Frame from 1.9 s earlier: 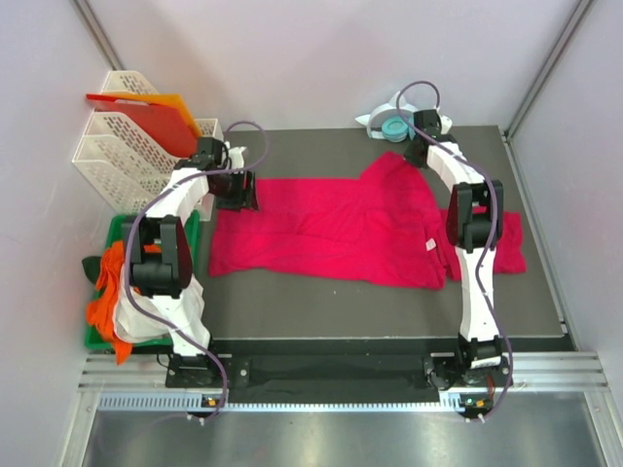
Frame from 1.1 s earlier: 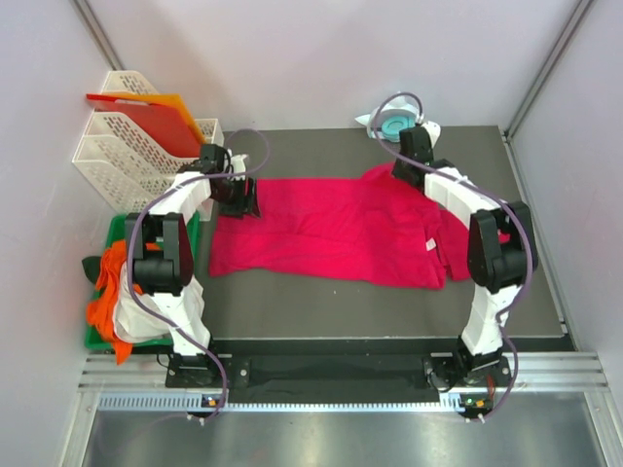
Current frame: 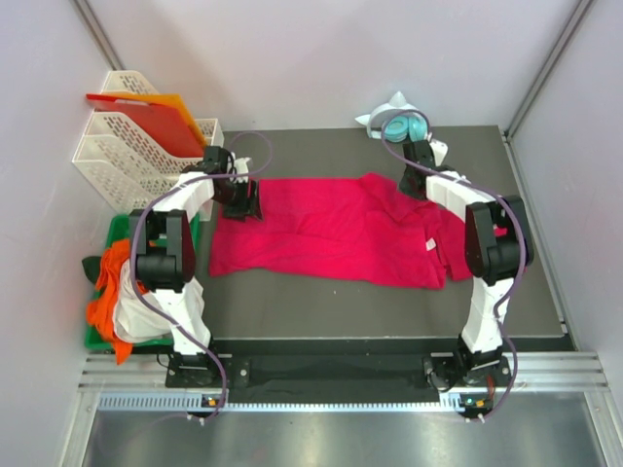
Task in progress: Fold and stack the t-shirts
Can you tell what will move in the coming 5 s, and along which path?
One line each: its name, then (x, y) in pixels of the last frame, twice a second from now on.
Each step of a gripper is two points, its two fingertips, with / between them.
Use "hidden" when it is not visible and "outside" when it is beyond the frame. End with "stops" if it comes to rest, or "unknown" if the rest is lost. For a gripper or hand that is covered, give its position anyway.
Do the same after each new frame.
robot's right gripper: (406, 190)/(414, 194) (409, 201)/(418, 205) (415, 200)/(424, 204) (413, 206)/(422, 210) (416, 208)/(416, 208) (411, 193)/(411, 193) (411, 191)/(413, 191) (409, 194)/(413, 195) (410, 195)/(412, 196) (410, 193)/(410, 193) (408, 190)/(415, 191)

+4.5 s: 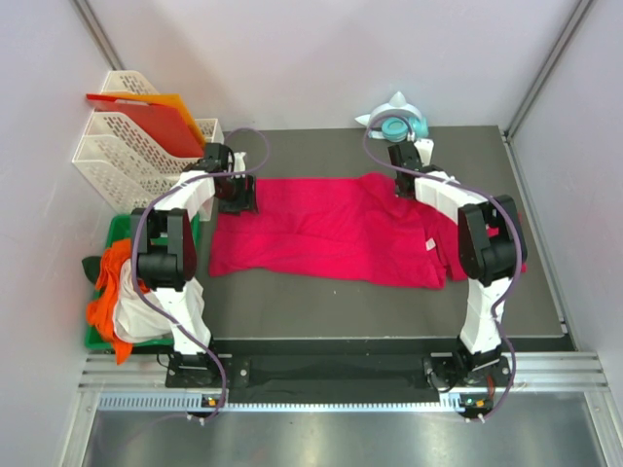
robot's right gripper: (410, 193)/(410, 193) (408, 190)/(415, 191) (409, 190)/(416, 191) (414, 193)/(421, 195) (414, 200)/(420, 201) stops

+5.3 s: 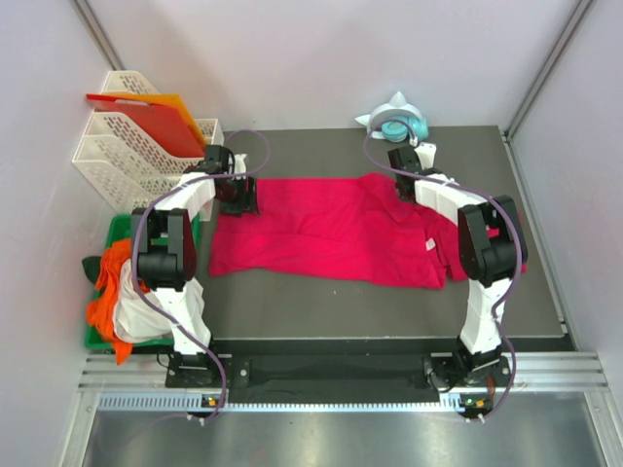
robot's left gripper: (242, 216)/(259, 214) (242, 216)/(259, 214) (242, 216)/(259, 214) (242, 216)/(259, 214) (234, 210)/(252, 208) (220, 186)/(238, 184) (222, 181)/(238, 180) (226, 179)/(235, 178) (231, 178)/(231, 178) (226, 177)/(226, 177) (226, 179)/(226, 179)
robot's right gripper: (413, 197)/(418, 198) (413, 197)/(417, 198) (413, 197)/(417, 198) (414, 198)/(415, 198) (414, 197)/(414, 197) (412, 193)/(412, 193) (412, 193)/(412, 193) (410, 194)/(410, 194) (410, 193)/(410, 193) (410, 174)/(410, 174) (414, 160)/(414, 160)

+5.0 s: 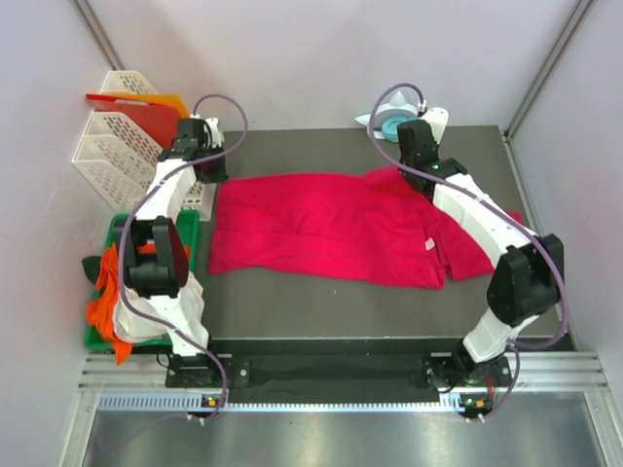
red t-shirt with white tag: (335, 227) (336, 234) (337, 240) (337, 245) (337, 247) (337, 247) (337, 247) (337, 247) (337, 247) (338, 244) (340, 237)
robot's left gripper: (226, 179)/(226, 179) (225, 206)/(225, 206) (217, 218)/(217, 218) (211, 224)/(211, 224) (213, 246)/(213, 246) (214, 253)/(214, 253) (211, 223)/(227, 223) (227, 232)/(234, 231) (228, 234)/(234, 233) (227, 231)/(232, 230) (226, 208)/(231, 208)
robot's right gripper: (414, 160)/(414, 160) (420, 190)/(420, 190) (428, 208)/(428, 208) (432, 227)/(432, 227) (426, 256)/(426, 256) (417, 273)/(417, 273) (395, 237)/(410, 239) (395, 223)/(405, 225) (398, 227)/(407, 229) (401, 225)/(409, 227) (405, 213)/(412, 215)

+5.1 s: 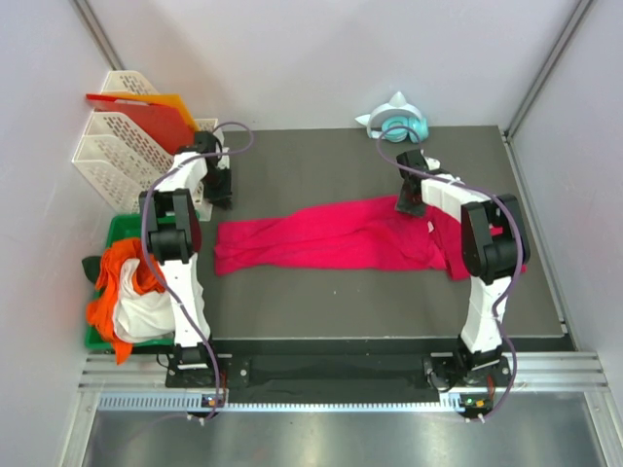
robot's left gripper: (227, 208)/(231, 208) (229, 206)/(234, 206) (252, 224)/(256, 224) (252, 226)/(256, 226) (252, 229)/(256, 229) (256, 233)/(260, 233) (257, 233)/(261, 233) stops
robot's right gripper: (405, 212)/(413, 215) (402, 196)/(411, 199) (399, 224)/(408, 226) (385, 226)/(396, 228) (389, 227)/(389, 227) (375, 225)/(375, 225) (373, 262)/(374, 262) (387, 213)/(389, 214) (394, 232)/(394, 232) (396, 248)/(396, 248) (395, 259)/(395, 259)

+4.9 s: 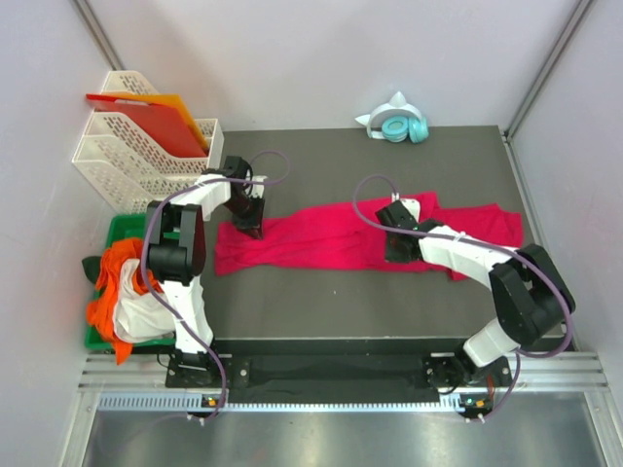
red t-shirt with white tag: (341, 236) (341, 236) (341, 236) (341, 237) (340, 237) (338, 245) (336, 252) stops
robot's left gripper: (258, 238)/(262, 238) (254, 228)/(258, 229) (244, 239)/(248, 240) (247, 243)/(250, 244) (262, 266)/(265, 267) (292, 300)/(293, 303) (322, 312)/(323, 314) (340, 316)/(340, 318) (341, 240)/(343, 245) (314, 203)/(316, 205) (319, 192)/(322, 194)
robot's right gripper: (394, 258)/(394, 258) (398, 216)/(402, 217) (395, 232)/(399, 233) (394, 224)/(398, 225) (388, 207)/(392, 207) (369, 193)/(374, 194) (338, 194)/(345, 195) (320, 200)/(326, 200) (355, 163)/(364, 165) (361, 188)/(369, 189) (359, 188)/(367, 189)

